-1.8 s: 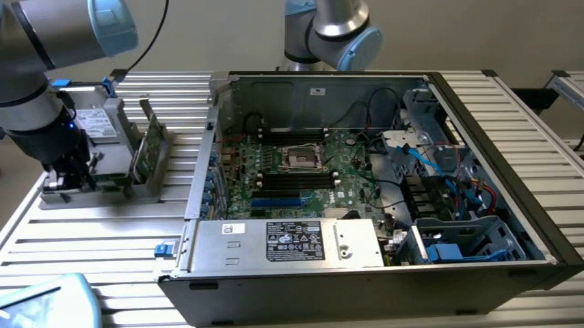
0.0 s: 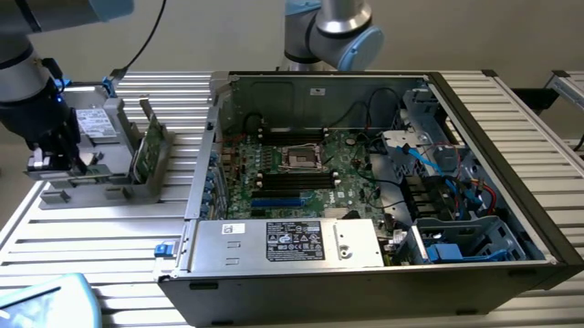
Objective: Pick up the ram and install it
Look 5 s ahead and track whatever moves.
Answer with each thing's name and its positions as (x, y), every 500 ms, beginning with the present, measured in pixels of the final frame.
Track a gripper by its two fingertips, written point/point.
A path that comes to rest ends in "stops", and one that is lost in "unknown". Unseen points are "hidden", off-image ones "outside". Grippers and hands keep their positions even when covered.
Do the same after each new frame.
green RAM stick: (68, 173) (65, 165) (61, 157) (58, 149) (60, 140) (64, 133) (69, 127) (76, 121) (81, 118) (95, 113) (109, 110)
gripper: (78, 170)/(77, 172) (75, 162)/(74, 164) (72, 154)/(71, 156) (70, 147)/(69, 149) (74, 139)/(74, 141) (79, 132)/(78, 134) (84, 126)/(84, 128) (93, 119)/(92, 121) (99, 116)/(99, 118) (112, 111)/(112, 113) (127, 109)/(127, 111)

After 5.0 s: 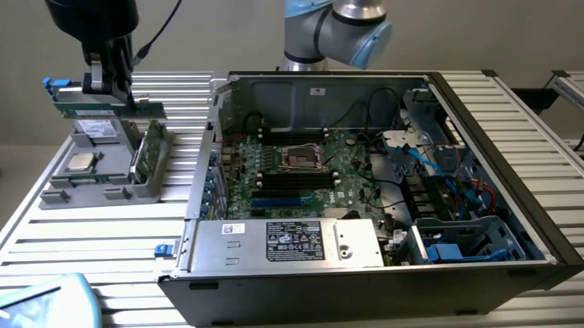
green RAM stick: (109, 110) (126, 112) (143, 113) (159, 112) (177, 111) (194, 110) (212, 108) (229, 107) (246, 105) (263, 103) (281, 107)
gripper: (127, 109)/(127, 111) (143, 110)/(143, 112) (160, 112)/(160, 114) (177, 111)/(177, 113) (193, 111)/(193, 113) (210, 109)/(210, 111) (227, 107)/(227, 109) (244, 105)/(244, 107) (261, 102)/(261, 104) (277, 102)/(277, 104) (296, 107)/(296, 109)

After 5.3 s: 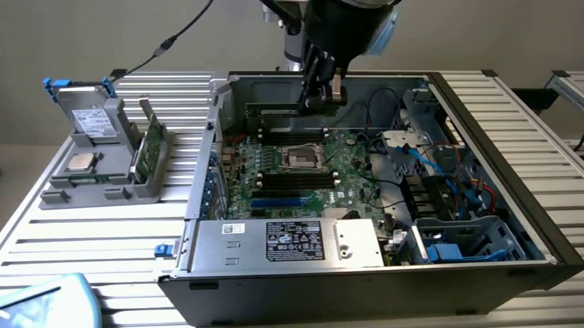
green RAM stick: (291, 110) (293, 114) (294, 117) (294, 120) (294, 123) (294, 126) (294, 129) (296, 133) (298, 137) (301, 139) (303, 141)
gripper: (305, 109)/(305, 111) (307, 112)/(308, 114) (307, 117)/(307, 119) (307, 122)/(307, 124) (306, 124)/(307, 126) (306, 125)/(306, 126) (306, 128)/(306, 130) (307, 133)/(307, 135) (309, 136)/(309, 138) (312, 137)/(313, 139) (313, 140)/(313, 141)

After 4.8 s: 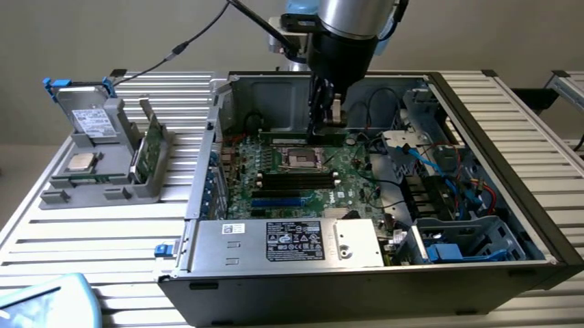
green RAM stick: (303, 139) (304, 142) (305, 145) (306, 148) (306, 152) (307, 155) (305, 156) (304, 158) (302, 160) stops
gripper: (313, 138)/(314, 140) (313, 142)/(314, 143) (315, 144)/(316, 146) (318, 147)/(318, 149) (319, 151)/(319, 152) (318, 154)/(318, 155) (317, 157)/(318, 159) (316, 159)/(317, 160) (315, 159)/(315, 160) (312, 160)/(312, 161) (309, 160)/(309, 161)

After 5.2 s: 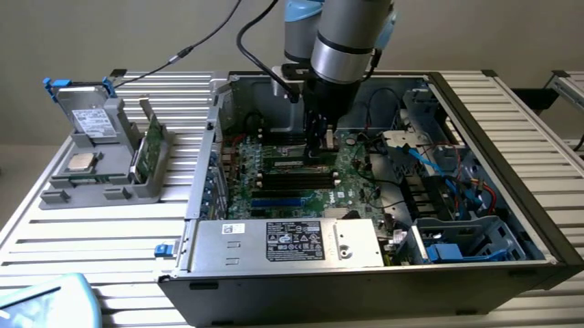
green RAM stick: (298, 162) (298, 164) (298, 166) (298, 167) (298, 169) (297, 173) stops
gripper: (309, 160)/(309, 162) (309, 161)/(309, 162) (308, 164)/(309, 165) (308, 167)/(308, 168) (307, 169)/(308, 170) (308, 172)/(308, 173) stops

